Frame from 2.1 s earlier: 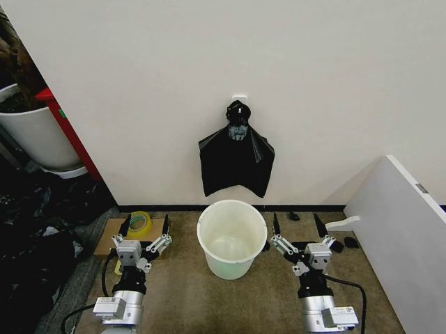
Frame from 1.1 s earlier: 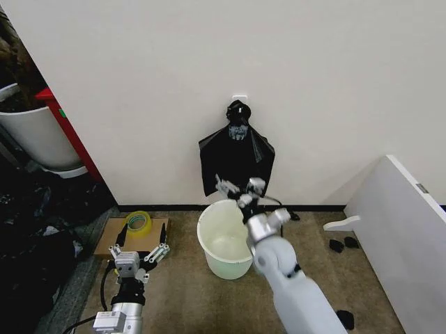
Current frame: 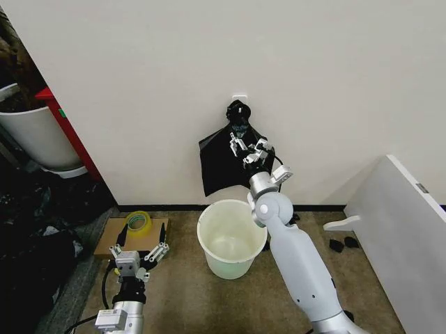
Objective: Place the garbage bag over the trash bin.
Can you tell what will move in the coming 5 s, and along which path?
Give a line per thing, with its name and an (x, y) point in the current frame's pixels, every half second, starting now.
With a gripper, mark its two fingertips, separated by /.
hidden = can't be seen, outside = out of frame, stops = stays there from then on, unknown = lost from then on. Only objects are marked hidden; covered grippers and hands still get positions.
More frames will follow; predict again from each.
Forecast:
black garbage bag: (237, 154) (237, 154) (238, 156) (247, 167) (243, 177) (240, 188) (235, 188) (236, 180) (238, 177) stops
robot's left gripper: (128, 227)/(162, 225) (128, 227)/(162, 225) (130, 226)/(164, 225) (134, 226)/(167, 225) (135, 225)/(168, 224) (135, 225)/(168, 224) (136, 222)/(170, 222) (182, 182)/(212, 195) (209, 172)/(236, 185) (218, 169)/(239, 179) (226, 166)/(232, 168)
robot's right gripper: (242, 133)/(232, 128) (239, 132)/(238, 132) (241, 155)/(241, 155) (240, 187)/(240, 187) (241, 235)/(240, 235) (234, 262)/(234, 263) (232, 263)/(232, 263) (236, 233)/(236, 233) (239, 232)/(239, 232) (241, 230)/(241, 230) (242, 228)/(242, 228)

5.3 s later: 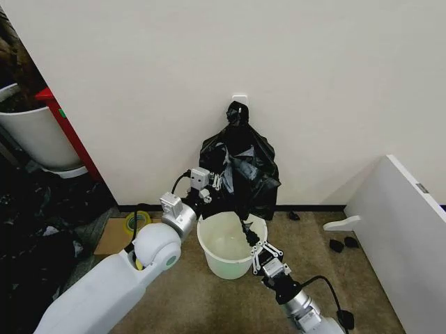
black garbage bag: (239, 176) (236, 171) (229, 166) (229, 166) (228, 166) (228, 166) (232, 171) (232, 196) (227, 210) (229, 221) (234, 225)
robot's left gripper: (225, 166)/(226, 166) (213, 160)/(213, 160) (214, 165)/(214, 165) (211, 168)/(212, 168) (210, 168)/(210, 168) (208, 168)/(208, 168) (209, 172)/(209, 172) (219, 183)/(219, 183) (208, 187)/(208, 187) (205, 206)/(205, 206) (214, 218)/(214, 218)
robot's right gripper: (244, 228)/(243, 228) (257, 229)/(248, 234) (273, 182)/(246, 195) (247, 169)/(225, 182) (236, 166)/(228, 171) (235, 169)/(235, 169) (255, 167)/(255, 167) (266, 177)/(266, 177) (246, 193)/(246, 193) (264, 211)/(264, 211) (280, 225)/(280, 225)

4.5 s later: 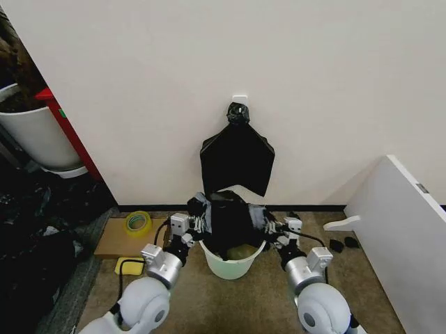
black garbage bag: (229, 221) (234, 225) (236, 233) (235, 238) (234, 243) (234, 246) (233, 248) (231, 246) stops
robot's left gripper: (205, 206)/(205, 206) (214, 218)/(214, 218) (192, 243)/(193, 243) (186, 256)/(186, 256) (187, 255)/(187, 255) (183, 259)/(183, 259) (182, 261)/(189, 262) (160, 253)/(180, 252) (159, 244)/(181, 254) (167, 240)/(183, 263) (135, 219)/(160, 227)
robot's right gripper: (264, 211)/(264, 211) (280, 225)/(280, 225) (287, 239)/(287, 239) (286, 255)/(286, 255) (285, 258)/(285, 258) (283, 259)/(283, 259) (288, 259)/(280, 259) (309, 266)/(287, 265) (309, 258)/(281, 259) (305, 257)/(278, 258) (308, 231)/(281, 236)

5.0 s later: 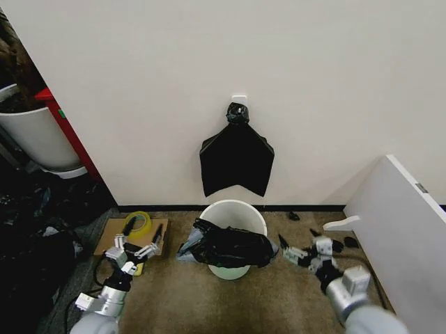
black garbage bag: (229, 246) (229, 246) (229, 246) (229, 246) (227, 250) (227, 244) (229, 244) (221, 239) (214, 236) stops
white plastic trash bin: (231, 239) (231, 239) (231, 239) (231, 239) (230, 241) (234, 235) (242, 238) (239, 236) (236, 236) (235, 239) (234, 241)
robot's left gripper: (135, 219)/(160, 227) (123, 237)/(152, 235) (137, 256)/(168, 255) (134, 250)/(164, 248) (135, 248)/(164, 246) (135, 246)/(164, 244) (140, 241)/(168, 239) stops
robot's right gripper: (308, 231)/(281, 236) (271, 207)/(254, 221) (250, 201)/(237, 215) (243, 206)/(237, 213) (239, 210)/(239, 210) (249, 207)/(249, 207) (265, 214)/(265, 214) (267, 219)/(266, 218) (264, 226)/(264, 226) (263, 234)/(263, 234) (274, 231)/(265, 228)

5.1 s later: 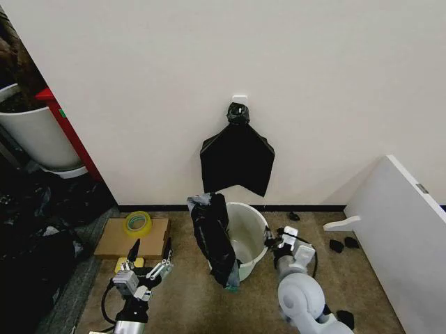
white plastic trash bin: (234, 241) (234, 241) (234, 241) (234, 241) (233, 241) (233, 241) (233, 242) (232, 242) (228, 239) (223, 234) (221, 236)
robot's left gripper: (140, 241)/(168, 240) (142, 243)/(171, 241) (150, 238)/(179, 240) (160, 233)/(188, 236) (187, 235)/(213, 236) (194, 233)/(217, 231) (197, 238)/(217, 234) (202, 238)/(208, 236) (198, 236)/(199, 236) (191, 229)/(191, 229) (189, 240)/(190, 240)
robot's right gripper: (281, 225)/(270, 221) (247, 227)/(225, 234) (229, 225)/(214, 230) (225, 227)/(222, 228) (230, 226)/(230, 226) (233, 228)/(233, 228) (232, 227)/(232, 227) (232, 227)/(232, 227) (233, 226)/(233, 226) (245, 219)/(245, 219) (258, 217)/(258, 217)

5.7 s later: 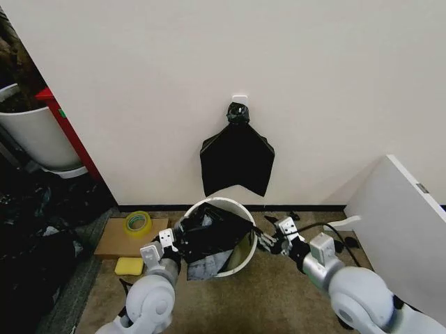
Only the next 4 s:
white plastic trash bin: (219, 237) (222, 235) (224, 234) (227, 237) (229, 239) (228, 243) (229, 242) (229, 238) (229, 238)
robot's left gripper: (186, 236)/(186, 236) (186, 228)/(187, 228) (192, 219)/(193, 219) (196, 220)/(197, 220) (197, 223)/(197, 223) (197, 222)/(198, 222) (204, 216)/(205, 217) (197, 209)/(197, 210) (195, 215)/(195, 215)
robot's right gripper: (264, 218)/(252, 225) (252, 209)/(231, 236) (229, 207)/(214, 236) (217, 216)/(212, 230) (217, 227)/(217, 227) (230, 198)/(230, 199) (252, 193)/(252, 193) (263, 204)/(263, 204) (265, 196)/(258, 201)

